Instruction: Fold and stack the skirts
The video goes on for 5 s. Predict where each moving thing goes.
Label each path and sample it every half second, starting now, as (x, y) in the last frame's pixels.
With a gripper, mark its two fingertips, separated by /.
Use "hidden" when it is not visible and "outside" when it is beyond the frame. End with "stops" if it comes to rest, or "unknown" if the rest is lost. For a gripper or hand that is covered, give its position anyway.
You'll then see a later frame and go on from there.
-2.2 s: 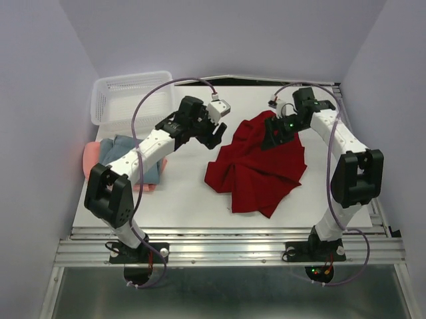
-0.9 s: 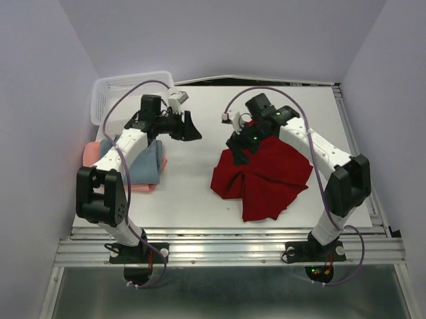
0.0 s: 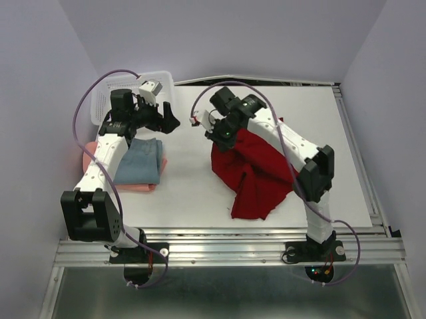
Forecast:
red pleated skirt: (257, 166) (236, 176) (236, 189) (237, 190) (237, 190) (239, 169) (241, 155) (242, 150) (239, 139) (241, 173) (245, 177)
robot's left gripper: (163, 116)/(180, 122) (177, 118)/(189, 132) (216, 123)/(222, 138) (259, 144)/(262, 158) (255, 159)/(257, 163) (236, 116)/(236, 116) (204, 113)/(204, 113) (204, 113)/(204, 113) (197, 99)/(197, 99) (193, 126)/(193, 126) (212, 139)/(213, 139)
robot's right gripper: (221, 150)/(221, 150) (288, 157)/(288, 157) (294, 193)/(294, 193) (298, 191)/(298, 191) (297, 188)/(297, 188) (295, 165)/(295, 165) (292, 115)/(292, 115) (289, 119)/(289, 119) (301, 97)/(301, 97) (303, 120)/(303, 120) (285, 143)/(285, 143)

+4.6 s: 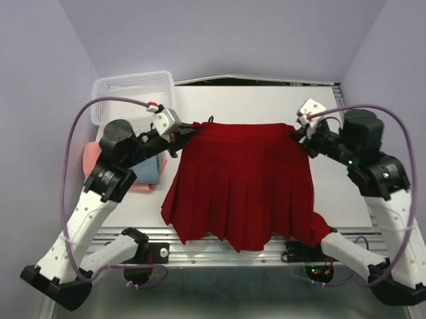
red pleated skirt: (242, 186) (246, 174) (249, 164) (249, 165) (246, 165) (236, 160) (232, 161) (232, 161) (232, 161) (232, 161) (234, 170)
robot's left gripper: (199, 126)/(199, 126) (220, 129)/(220, 129) (211, 94)/(225, 102) (209, 136)/(215, 141) (209, 151)/(212, 152) (209, 120)/(215, 125) (207, 123)/(213, 127) (206, 137)/(213, 140) (207, 132)/(213, 136) (208, 116)/(215, 122) (207, 137)/(211, 141)
robot's right gripper: (294, 130)/(294, 130) (288, 139)/(288, 139) (297, 131)/(313, 122) (292, 139)/(298, 133) (296, 165)/(300, 159) (269, 192)/(270, 186) (229, 169)/(232, 164) (219, 205)/(220, 201) (238, 221)/(236, 209) (251, 142)/(256, 137) (256, 168)/(260, 162)

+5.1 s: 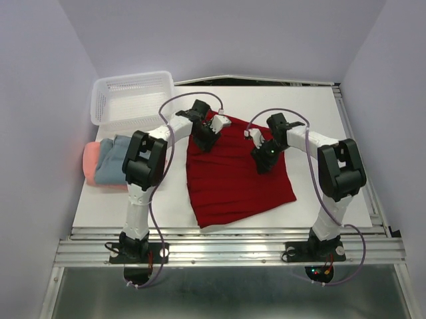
red pleated skirt: (235, 172) (241, 190) (241, 189) (241, 189) (239, 190) (237, 190) (237, 189) (236, 190) (234, 192) (234, 163) (233, 145)
robot's left gripper: (207, 147)/(211, 152) (210, 169)/(212, 176) (212, 116)/(218, 128) (208, 129)/(215, 141) (206, 131)/(211, 142) (198, 129)/(205, 140) (196, 122)/(203, 134) (190, 126)/(197, 137) (194, 138)/(194, 138) (197, 103)/(197, 103) (198, 83)/(198, 83)
robot's right gripper: (258, 173)/(262, 168) (263, 171)/(267, 163) (275, 144)/(281, 134) (275, 152)/(278, 144) (275, 154)/(278, 147) (271, 144)/(277, 136) (269, 146)/(271, 142) (270, 149)/(270, 148) (270, 152)/(270, 151) (272, 127)/(273, 126) (279, 110)/(279, 109)

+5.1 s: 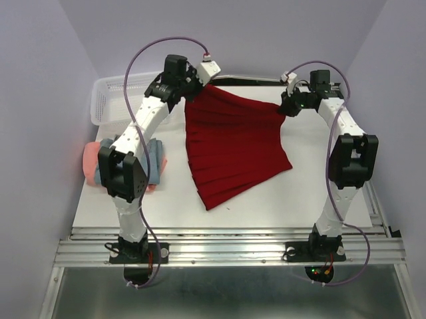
red pleated skirt: (233, 142) (237, 151) (241, 159) (244, 169) (241, 173) stops
robot's left gripper: (199, 88)/(199, 88) (205, 157)/(205, 157) (208, 140)/(208, 140) (206, 161)/(206, 161) (209, 191)/(210, 202) (209, 167)/(213, 181) (211, 179)/(214, 185) (263, 143)/(266, 158) (274, 163)/(277, 177) (277, 168)/(279, 178) (277, 176)/(277, 176)
robot's right gripper: (279, 111)/(280, 110) (282, 147)/(283, 146) (284, 136)/(284, 135) (288, 147)/(288, 147) (285, 181)/(287, 164) (289, 155)/(293, 140) (278, 153)/(282, 148) (304, 142)/(310, 142) (295, 174)/(299, 177) (294, 180)/(298, 183) (299, 182)/(303, 184)

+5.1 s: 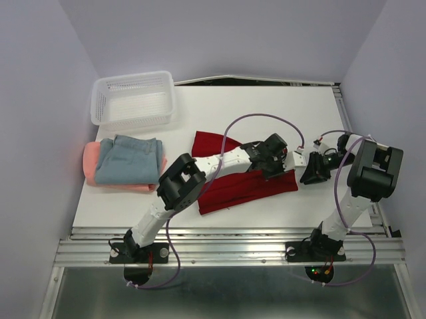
red pleated skirt: (241, 173) (241, 177) (238, 177) (238, 177) (238, 177) (238, 177) (245, 172) (255, 163) (260, 159) stops
robot's left gripper: (277, 176)/(277, 176) (281, 182)/(281, 182) (273, 196)/(273, 196) (272, 197)/(272, 197) (272, 197)/(272, 197) (257, 188)/(257, 196) (219, 210)/(219, 211) (214, 164)/(214, 164) (213, 154)/(215, 156) (232, 163)/(232, 163) (237, 172)/(237, 172)
robot's right gripper: (300, 181)/(303, 183) (295, 182)/(298, 184) (293, 182)/(295, 183) (304, 152)/(307, 153) (266, 152)/(268, 153) (269, 179)/(271, 180) (273, 181)/(275, 182) (272, 186)/(276, 186) (265, 151)/(272, 151) (247, 151)/(256, 149) (245, 162)/(254, 159)

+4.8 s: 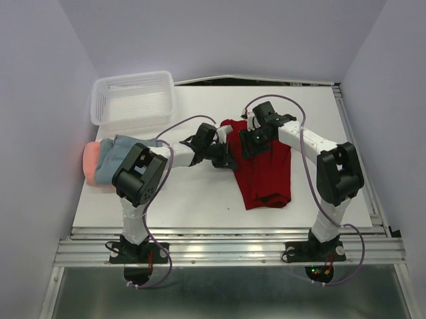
red pleated skirt: (260, 159) (258, 159) (255, 158) (251, 159) (249, 159) (249, 159) (249, 159) (248, 159) (248, 159) (250, 163) (253, 174)
robot's left gripper: (238, 168)/(238, 168) (238, 171)/(238, 171) (237, 169)/(237, 169) (215, 159)/(222, 159) (232, 165)/(239, 180) (247, 197)/(246, 214) (255, 196)/(255, 207) (250, 193)/(251, 206) (245, 199)/(246, 200) (247, 202)/(247, 202) (245, 215)/(245, 216)
robot's right gripper: (243, 158)/(252, 155) (247, 159)/(247, 159) (238, 159)/(238, 159) (233, 165)/(234, 165) (227, 149)/(237, 151) (252, 181)/(257, 181) (251, 185)/(254, 186) (249, 184)/(253, 186) (248, 184)/(252, 186) (248, 179)/(254, 181) (246, 142)/(255, 140)

